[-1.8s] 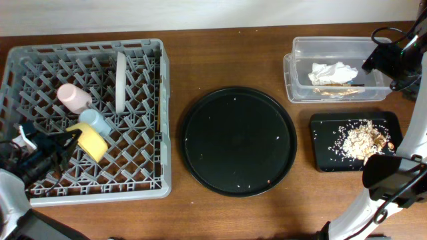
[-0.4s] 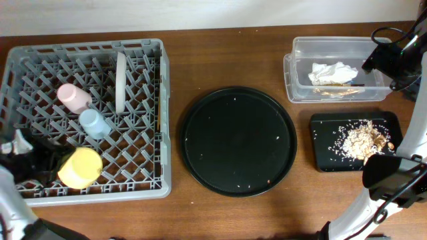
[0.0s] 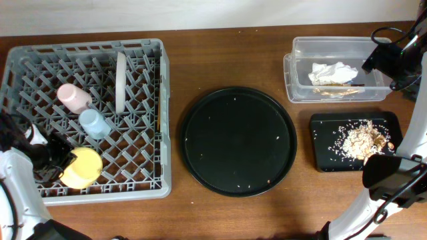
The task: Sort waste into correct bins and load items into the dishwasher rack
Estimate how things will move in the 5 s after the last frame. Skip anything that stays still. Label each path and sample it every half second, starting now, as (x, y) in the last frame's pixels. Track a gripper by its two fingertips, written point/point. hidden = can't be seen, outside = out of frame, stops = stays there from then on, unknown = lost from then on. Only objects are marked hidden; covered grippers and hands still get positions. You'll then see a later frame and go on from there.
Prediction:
robot's left gripper: (77, 157)/(77, 157) (74, 161)/(74, 161) (60, 163)/(60, 163) (60, 150)/(60, 150) (74, 160)/(74, 160) (71, 157)/(71, 157) (90, 157)/(99, 141) (92, 176)/(110, 147) (85, 174)/(114, 152) (131, 144)/(165, 153) (125, 144)/(160, 152)

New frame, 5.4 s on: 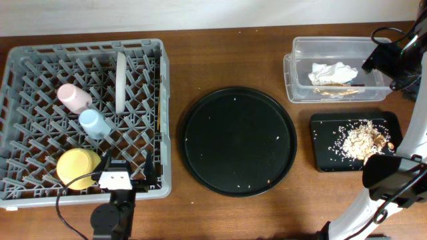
robot's left gripper: (111, 151)/(147, 151) (103, 155)/(139, 151) stops
robot's right gripper: (369, 73)/(403, 94) (369, 73)/(403, 94) (369, 73)/(403, 94) (369, 73)/(403, 94) (405, 67)/outside (414, 72)/outside (343, 120)/(381, 128) (316, 133)/(348, 136) (312, 137)/(344, 136) (308, 138)/(342, 136) (300, 146)/(335, 143)

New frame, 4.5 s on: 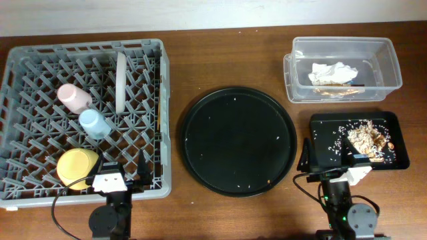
robot's right gripper: (308, 138)/(342, 136) (300, 146)/(335, 143) (301, 146)/(336, 142) stops

